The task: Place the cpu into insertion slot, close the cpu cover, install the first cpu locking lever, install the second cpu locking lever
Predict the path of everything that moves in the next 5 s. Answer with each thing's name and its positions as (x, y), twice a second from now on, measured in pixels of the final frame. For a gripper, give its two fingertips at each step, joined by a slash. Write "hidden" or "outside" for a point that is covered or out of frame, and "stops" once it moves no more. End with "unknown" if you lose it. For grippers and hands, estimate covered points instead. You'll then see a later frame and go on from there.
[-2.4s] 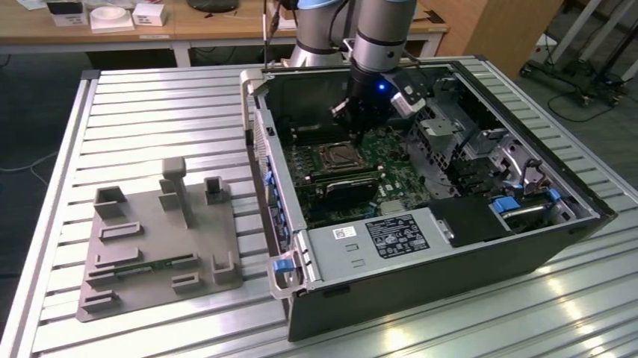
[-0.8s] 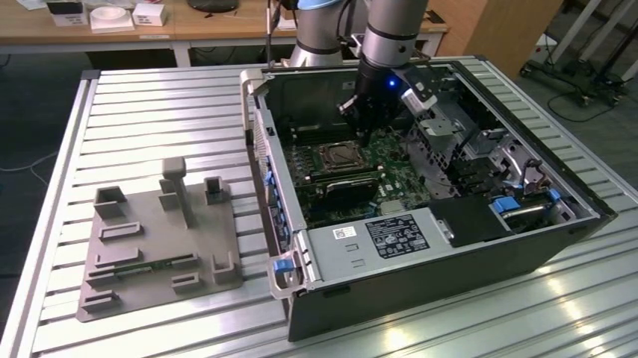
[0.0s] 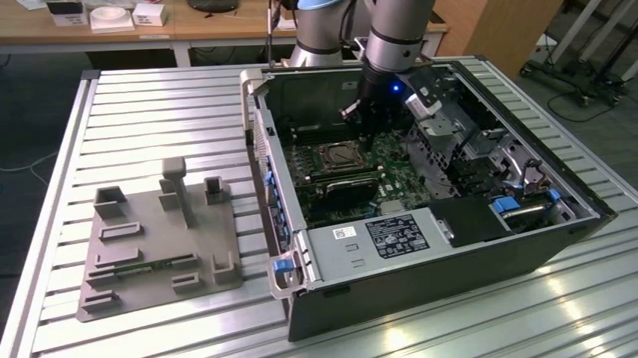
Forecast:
metal cpu locking lever: (364, 154) (363, 154) (362, 154) (359, 155) (357, 156) (355, 157) (353, 157) (351, 158) stops
gripper: (365, 151)/(364, 151) (365, 154)/(365, 154) (360, 155)/(360, 155) (356, 157)/(355, 157) (350, 158)/(350, 159) (342, 160)/(342, 160) (338, 161)/(337, 161) (337, 160)/(337, 160) (338, 158)/(337, 159) (337, 160)/(337, 160) (336, 164)/(336, 164)

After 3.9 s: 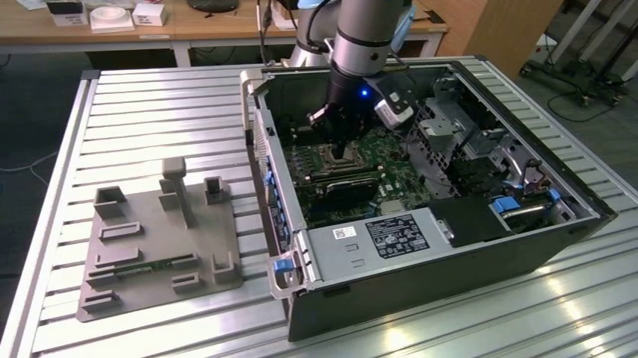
gripper: (338, 158)/(337, 158) (337, 160)/(337, 160) (336, 163)/(336, 163) (335, 165)/(335, 165) (333, 167)/(333, 167) (332, 169)/(331, 169) stops

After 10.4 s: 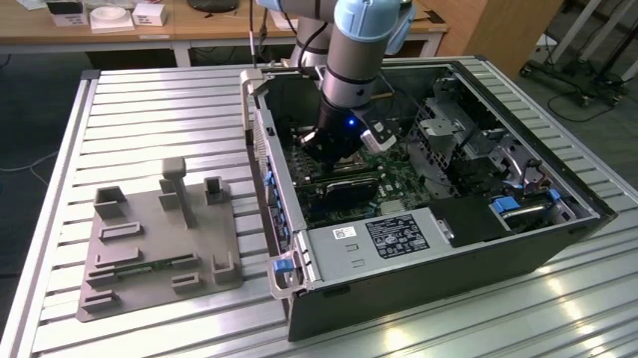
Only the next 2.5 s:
gripper: (327, 174)/(327, 174) (328, 174)/(328, 174) (329, 170)/(328, 170) (329, 165)/(329, 165) stops

